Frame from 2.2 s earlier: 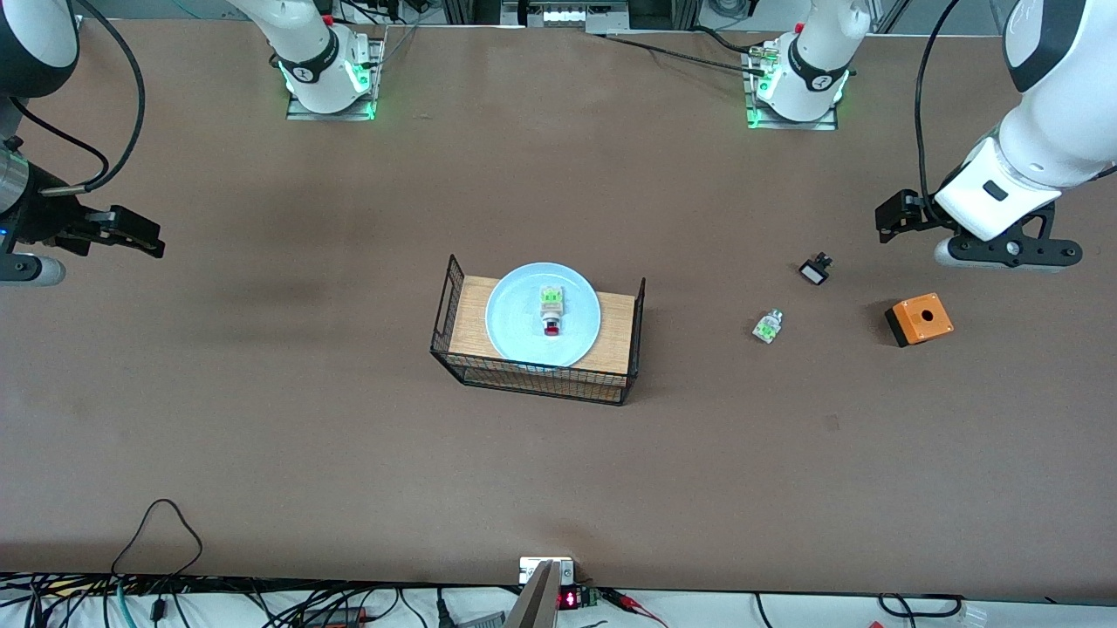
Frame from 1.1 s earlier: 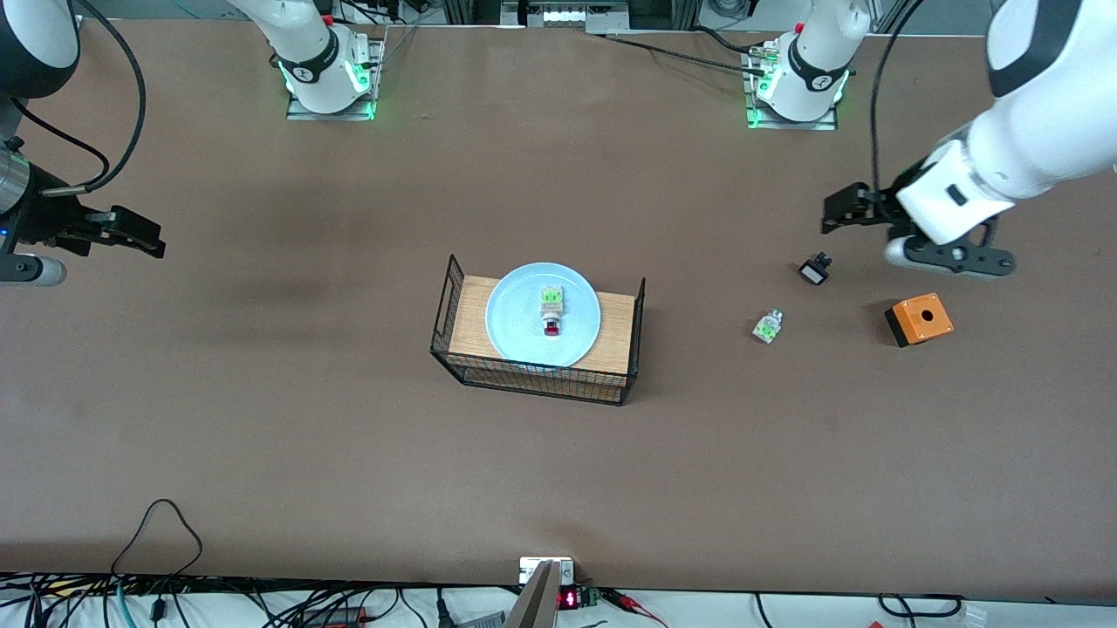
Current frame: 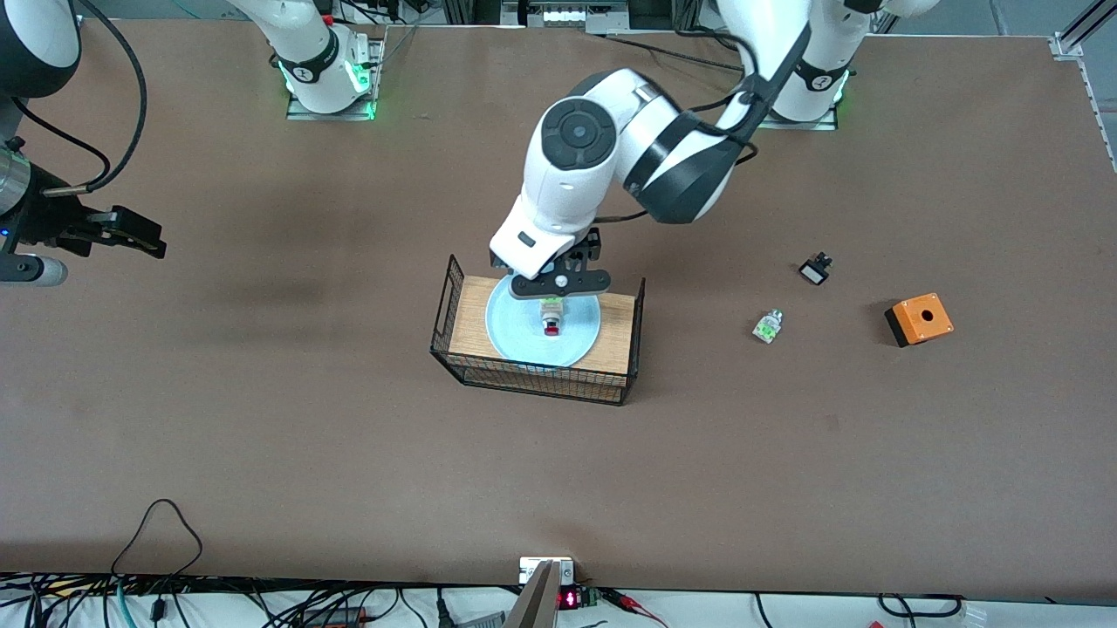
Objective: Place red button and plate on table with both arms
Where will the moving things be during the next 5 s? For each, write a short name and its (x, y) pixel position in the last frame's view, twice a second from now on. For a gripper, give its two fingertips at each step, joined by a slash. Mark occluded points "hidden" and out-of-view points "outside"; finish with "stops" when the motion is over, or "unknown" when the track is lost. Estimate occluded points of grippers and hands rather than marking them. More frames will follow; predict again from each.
red button with green and white body: (552, 310) (552, 310) (552, 310) hidden hidden hidden (822, 365) (816, 359) stops
robot's left gripper: (512, 267)/(568, 264) (518, 294)/(571, 292) (535, 304)/(562, 302) (551, 283)/(576, 281) (703, 281)/(730, 281) (810, 327)/(834, 330) (810, 353)/(830, 357) (800, 342)/(842, 352) (831, 299)/(885, 313) (880, 268)/(948, 275) (923, 233)/(993, 235)
robot's right gripper: (91, 250)/(160, 252) (98, 253)/(165, 254) (99, 254)/(165, 255) (99, 254)/(166, 255) (99, 254)/(165, 255) (108, 258)/(173, 259) (110, 259)/(177, 260) (110, 259)/(178, 260) (225, 235)/(283, 254) (389, 230)/(440, 257) (478, 262)/(516, 297)

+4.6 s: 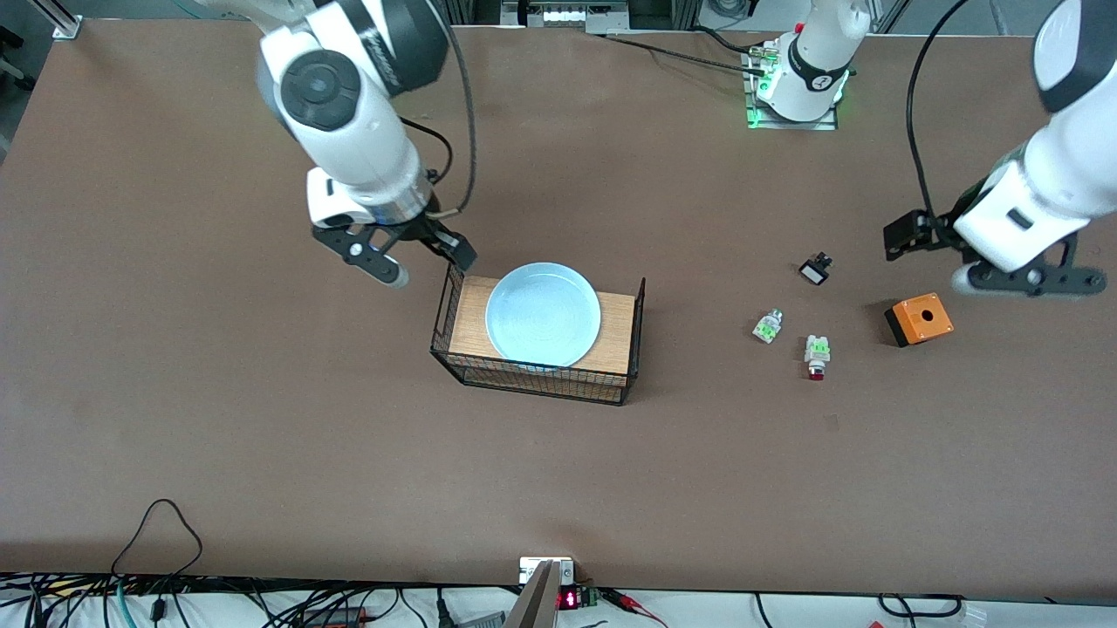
light blue plate: (543, 316) (543, 316) (543, 316) (543, 316) (556, 319) (561, 320) (557, 317) (539, 302) (459, 294) (348, 301) (290, 308)
robot's left gripper: (890, 255)/(960, 258) (922, 233)/(993, 236) (917, 225)/(988, 229) stops
robot's right gripper: (412, 236)/(459, 266) (490, 267)/(526, 302) (493, 275)/(527, 310) (502, 277)/(531, 310) (509, 285)/(526, 304) (513, 291)/(521, 300) (519, 288)/(520, 289) (502, 261)/(503, 262) (434, 225)/(435, 227) (282, 266)/(284, 267) (209, 285)/(210, 285)

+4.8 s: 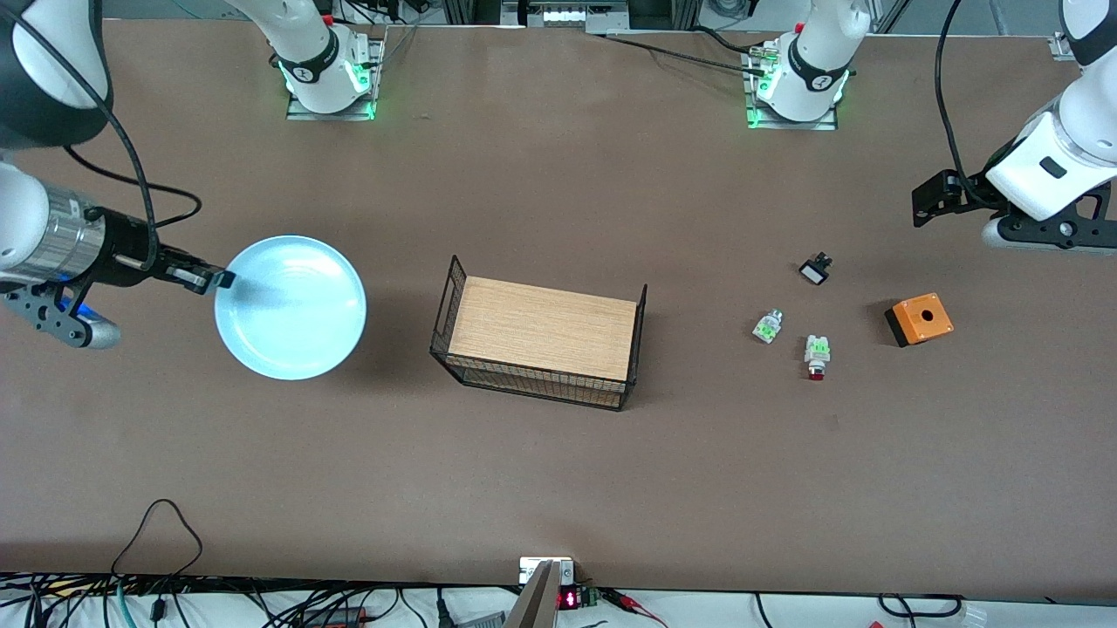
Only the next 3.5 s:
robot's right gripper: (229, 279)/(230, 280) (208, 295)/(209, 295) (235, 310)/(236, 310) (241, 301)/(256, 301) (205, 289)/(254, 289) (161, 265)/(221, 266) (71, 249)/(136, 258) (64, 244)/(130, 251)

